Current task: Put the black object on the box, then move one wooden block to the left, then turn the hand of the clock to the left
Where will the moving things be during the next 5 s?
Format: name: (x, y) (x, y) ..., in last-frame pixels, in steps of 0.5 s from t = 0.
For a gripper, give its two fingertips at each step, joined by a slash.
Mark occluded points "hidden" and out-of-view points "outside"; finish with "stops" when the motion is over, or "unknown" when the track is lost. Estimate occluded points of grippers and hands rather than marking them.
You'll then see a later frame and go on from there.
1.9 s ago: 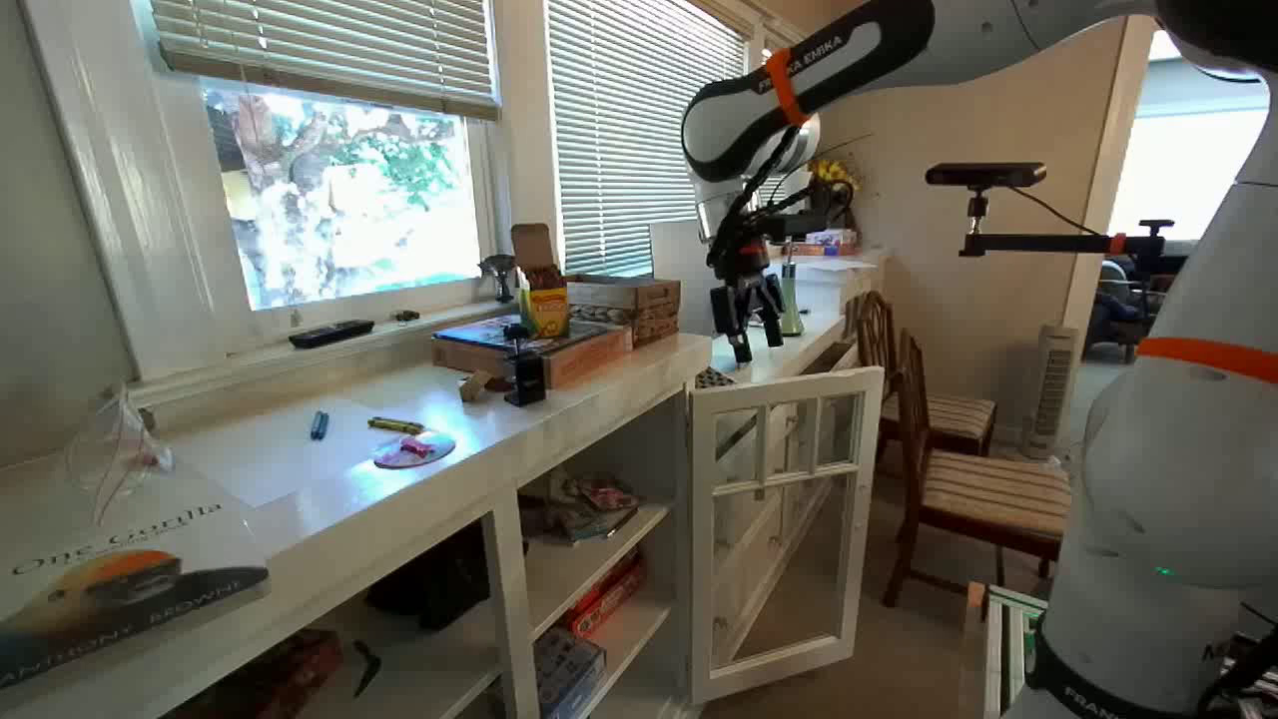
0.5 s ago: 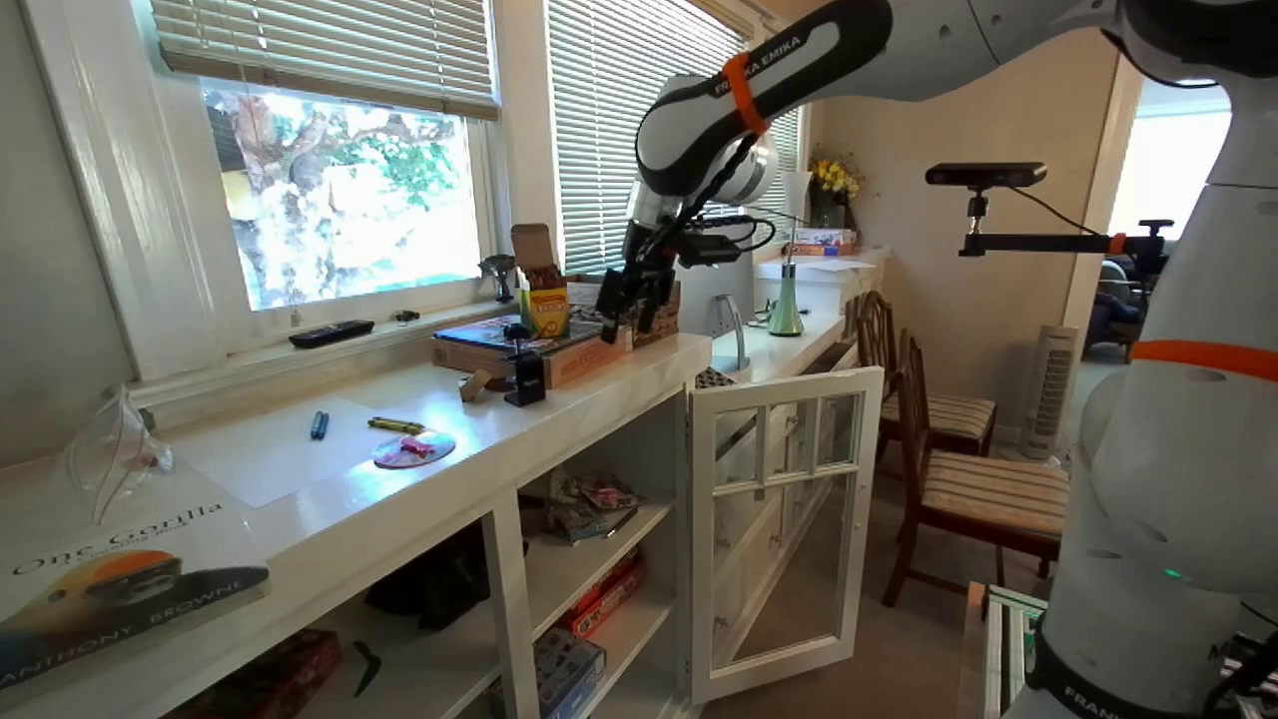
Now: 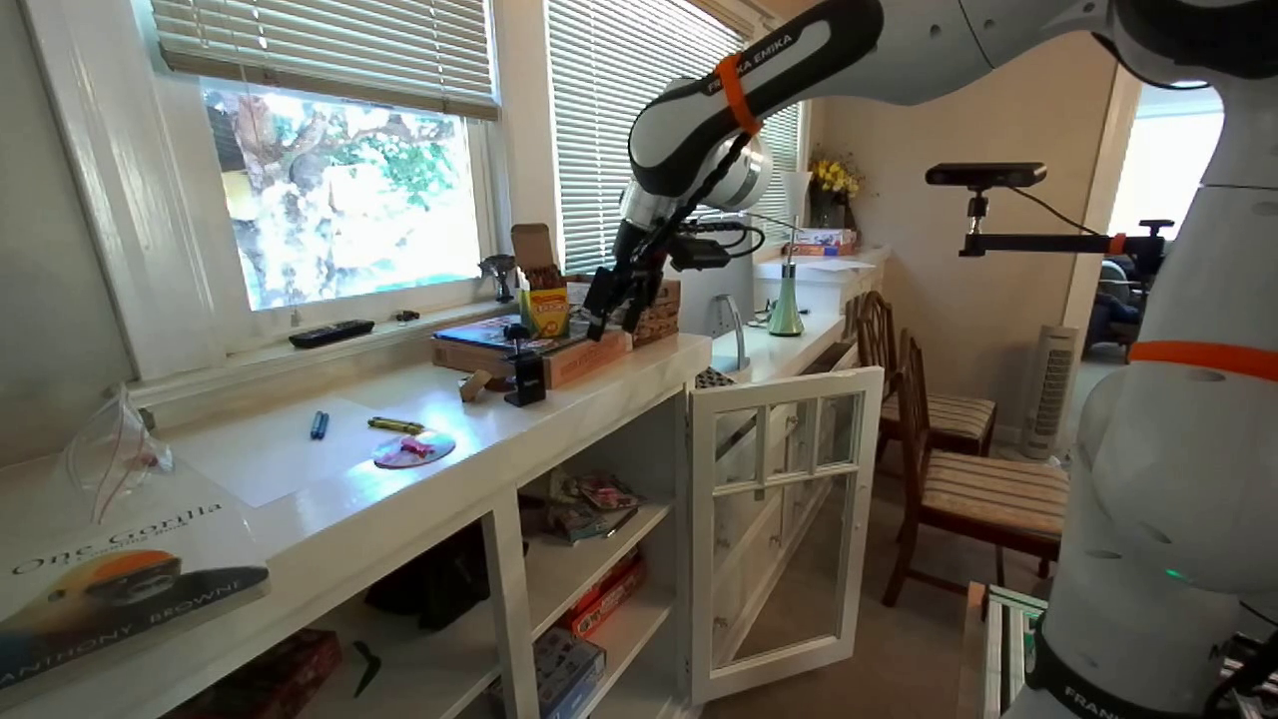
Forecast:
black stand-like object: (523, 372) (523, 372) (523, 372) (523, 372) (522, 372) (518, 372) (517, 370) (510, 359) (507, 328) (523, 311) (536, 313)
gripper: (626, 332)/(594, 341) (585, 329)/(556, 340) (574, 343)/(542, 357) (564, 352)/(527, 365) (557, 361)/(519, 373) (538, 373)/(521, 380) (525, 376)/(522, 377) (519, 368)/(516, 370) (515, 338)/(512, 340) (529, 315)/(526, 317) (549, 322)/(547, 323)

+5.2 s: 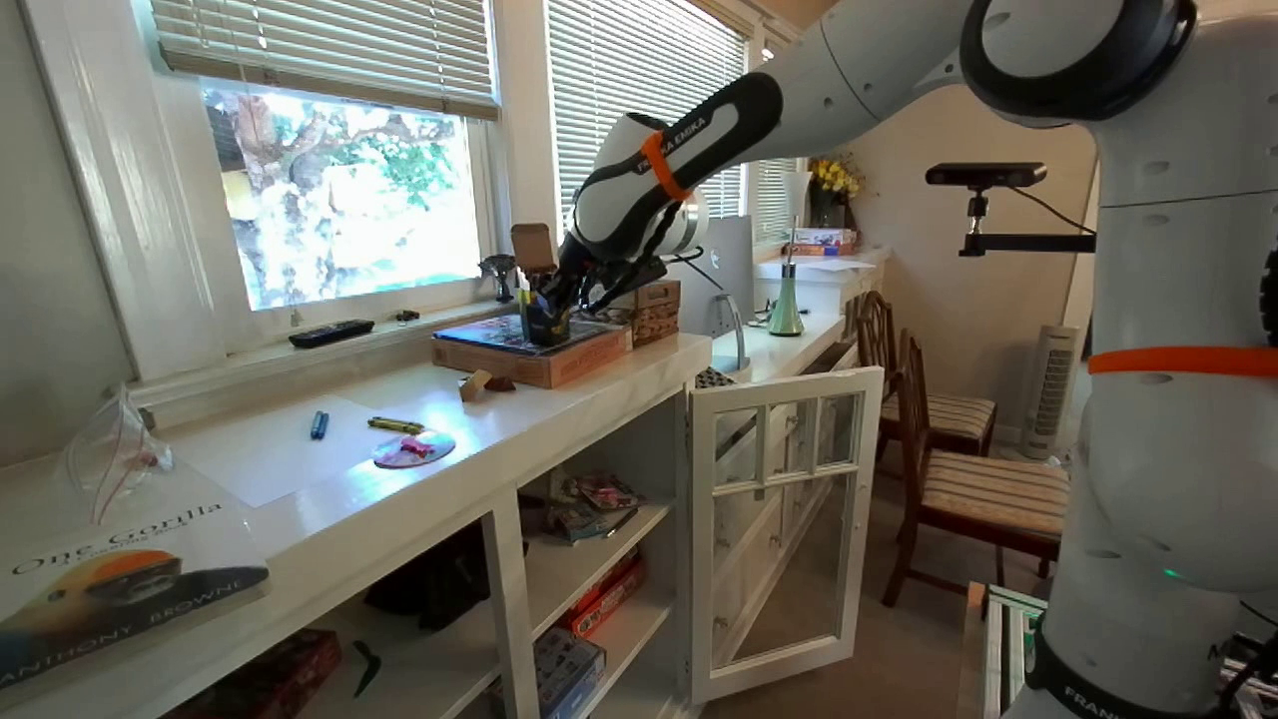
wooden block: (471, 389) (471, 389) (471, 389) (471, 389) (471, 389) (471, 389) (471, 389) (471, 389) (476, 386) (456, 378) (432, 369)
gripper: (550, 324)/(547, 325) (543, 322)/(537, 325) (542, 311)/(514, 320) (538, 310)/(491, 319) (528, 335)/(475, 338) (523, 355)/(469, 357) (521, 364)/(466, 364) (513, 371)/(459, 370) (492, 381)/(470, 381) (478, 363)/(461, 362) (442, 361)/(424, 360)

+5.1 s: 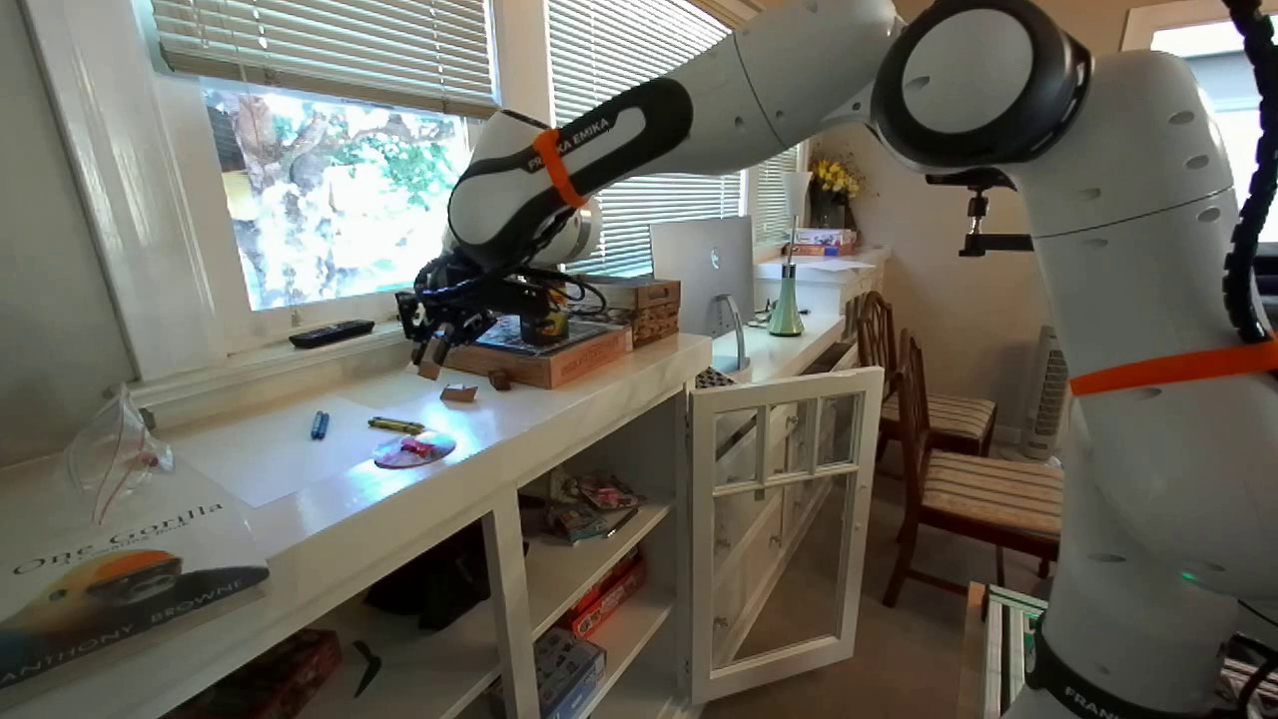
wooden block: (429, 367) (435, 393) (440, 419) stops
gripper: (437, 363)/(419, 362) (430, 390)/(410, 391) (450, 414)/(432, 416) stops

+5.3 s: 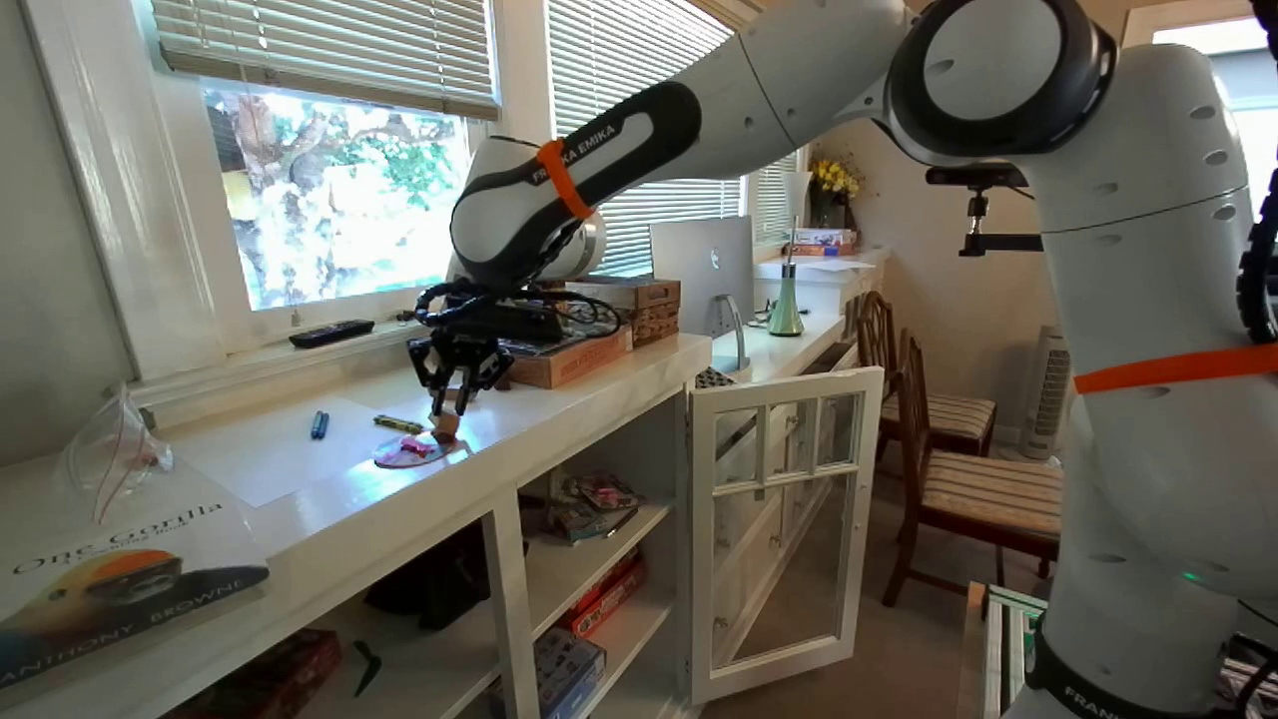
gripper: (458, 413)/(439, 413) (455, 413)/(435, 413) (451, 411)/(431, 410) (446, 415)/(426, 415) (456, 408)/(406, 406) (452, 390)/(384, 392) (443, 389)/(375, 399) (443, 399)/(378, 415) (448, 416)/(386, 437) (434, 424)/(372, 446) (414, 429)/(355, 452)

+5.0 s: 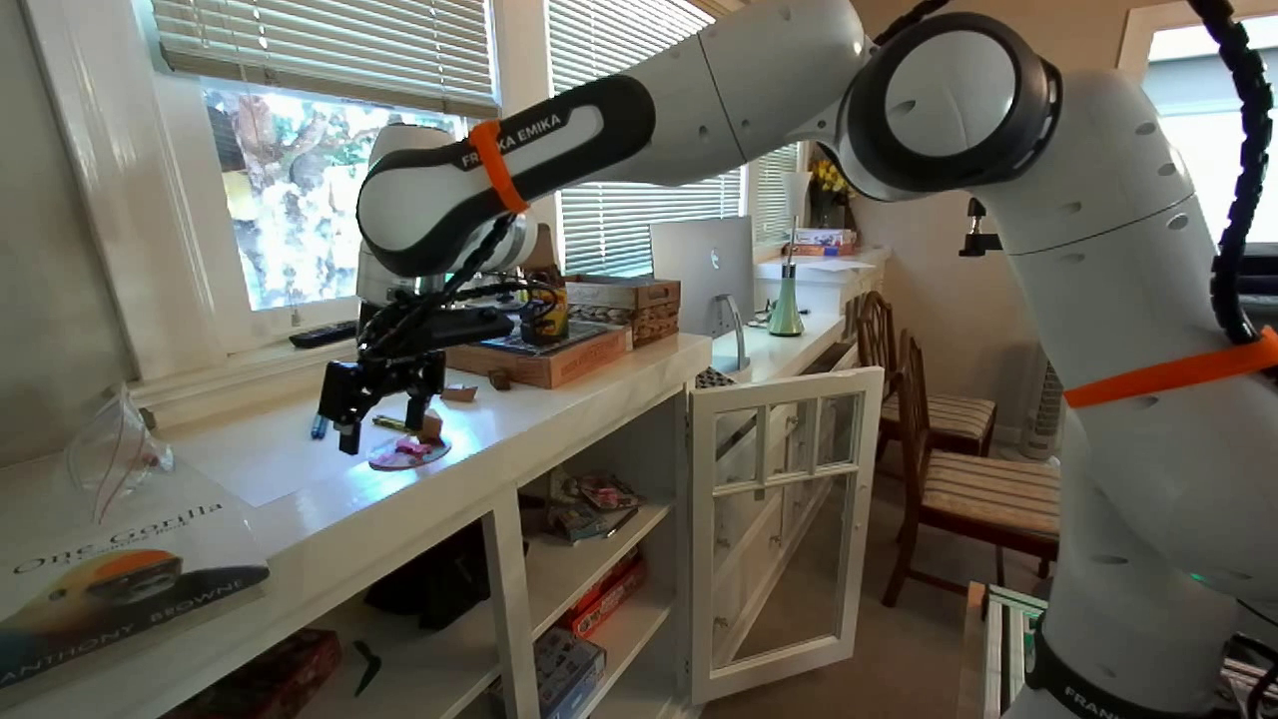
gripper: (414, 429)/(355, 452) (394, 435)/(340, 459) (392, 437)/(340, 462) (393, 435)/(344, 461) (395, 435)/(348, 462) (400, 437)/(355, 466) (402, 440)/(358, 470) (397, 443)/(353, 473) (392, 445)/(347, 476) stops

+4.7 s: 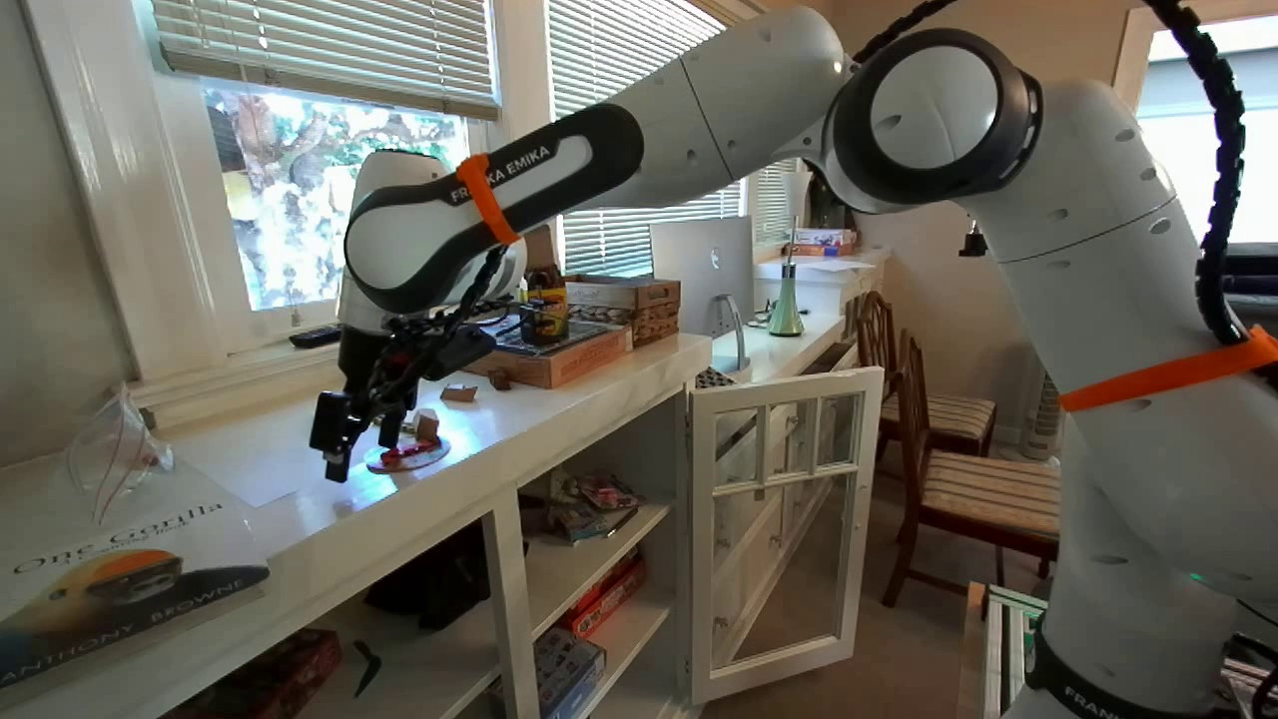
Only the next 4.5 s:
gripper: (387, 447)/(341, 479) (385, 448)/(340, 480) (387, 448)/(344, 480) (388, 447)/(347, 480) (394, 451)/(356, 484) (399, 449)/(363, 482) (403, 442)/(369, 474) (404, 447)/(371, 479) (408, 452)/(378, 484) (411, 452)/(384, 484)

